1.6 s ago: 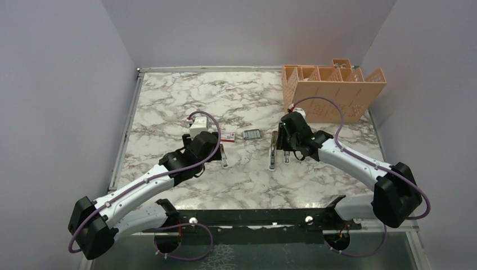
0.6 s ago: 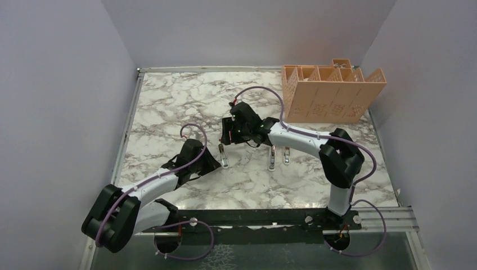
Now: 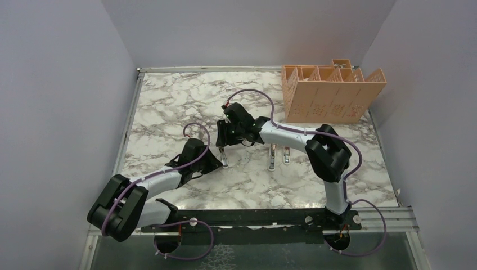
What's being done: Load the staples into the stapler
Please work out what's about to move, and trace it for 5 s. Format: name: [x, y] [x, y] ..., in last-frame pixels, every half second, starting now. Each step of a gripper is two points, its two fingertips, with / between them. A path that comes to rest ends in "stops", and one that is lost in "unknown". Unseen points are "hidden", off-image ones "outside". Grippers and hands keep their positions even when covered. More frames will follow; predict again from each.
robot's right gripper: [217, 145]/[224, 144] [219, 146]/[223, 145] [223, 155]/[226, 154] [222, 151]/[229, 149] [215, 141]/[223, 140] [216, 146]/[223, 145] [220, 150]/[225, 149] [223, 160]/[229, 158] [224, 166]/[231, 163] [226, 162]/[231, 160] [227, 166]/[230, 165]

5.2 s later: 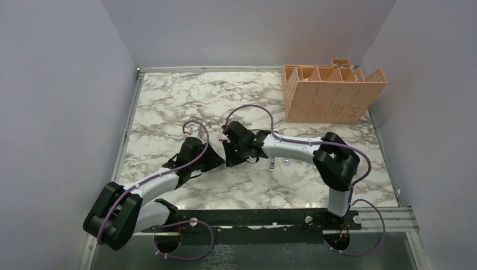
robot's left gripper: [219, 162]/[224, 160] [215, 158]/[222, 155] [199, 145]/[217, 142] [200, 138]/[219, 138] [233, 143]/[248, 144] [252, 153]/[262, 153] [262, 164]/[265, 164] stops
robot's right gripper: [227, 165]/[230, 164] [229, 153]/[237, 150] [261, 135]/[278, 133] [275, 123]/[296, 125] [271, 132]/[286, 133] [273, 133]/[279, 133] [271, 135]/[277, 134] [270, 137]/[276, 136] [268, 148]/[273, 147] [268, 167]/[273, 166] [266, 168]/[275, 168]

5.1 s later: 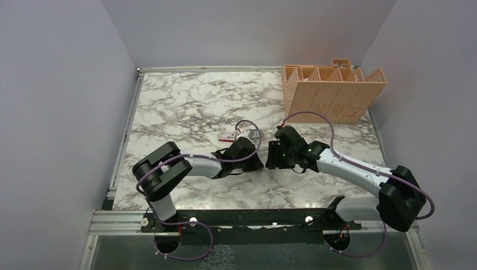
long white stapler: [269, 159] [270, 159] hidden hidden hidden [262, 151] [261, 151] [261, 151] [261, 151] hidden hidden
robot's left gripper: [262, 165]/[263, 165] [251, 155]/[253, 155] [248, 157]/[250, 157] [248, 157]/[250, 157] [246, 157]/[248, 156] [241, 155]/[243, 154] [238, 155]/[248, 153] [245, 153]/[258, 153] [260, 156]/[268, 156] [279, 154]/[281, 154] [281, 160]/[284, 161]
robot's right gripper: [267, 164]/[278, 164] [267, 164]/[278, 164] [268, 166]/[274, 166] [268, 166]/[274, 167] [265, 162]/[271, 162] [258, 159]/[266, 158] [267, 135]/[283, 136] [282, 133]/[295, 134] [286, 140]/[292, 140] stops

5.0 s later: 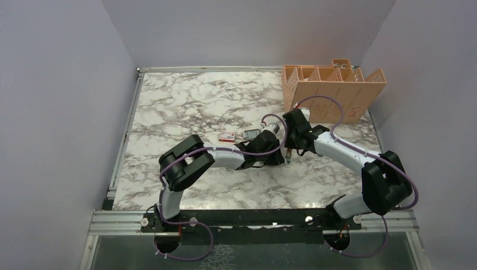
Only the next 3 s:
robot's right gripper: [287, 144]/[292, 144] [286, 145]/[291, 146] [286, 149]/[291, 150] [286, 159]/[291, 160] [285, 162]/[290, 163] [284, 163]/[292, 165] [284, 155]/[301, 159]

